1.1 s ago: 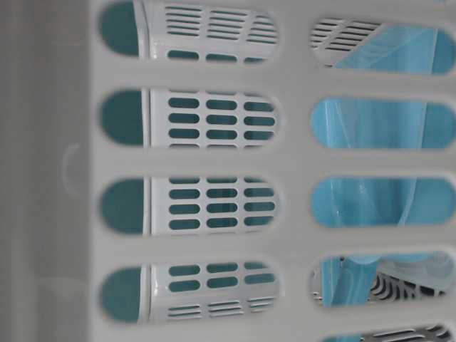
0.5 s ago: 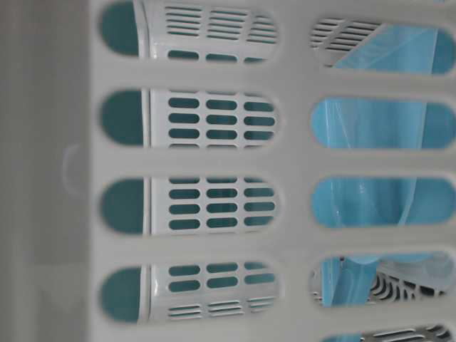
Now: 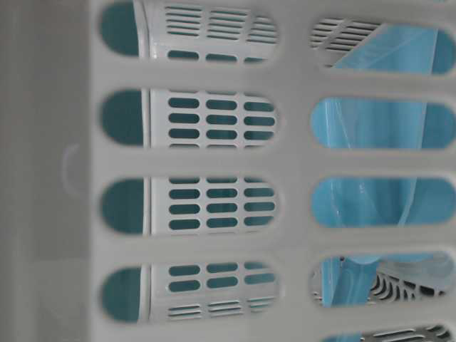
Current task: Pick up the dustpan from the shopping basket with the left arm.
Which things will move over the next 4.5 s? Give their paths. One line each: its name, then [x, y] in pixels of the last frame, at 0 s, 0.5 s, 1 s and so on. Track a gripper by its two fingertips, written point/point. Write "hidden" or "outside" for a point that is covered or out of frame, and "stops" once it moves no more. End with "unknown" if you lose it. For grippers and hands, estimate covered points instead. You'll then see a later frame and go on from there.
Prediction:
blue plastic dustpan: [390, 155] [390, 155] [391, 155] [393, 154] [368, 135] hidden hidden hidden hidden hidden
black robot gripper: outside [127, 315]/[120, 300] [249, 299]/[240, 268] [409, 333]/[363, 294] [367, 293]/[351, 279] outside outside outside outside outside

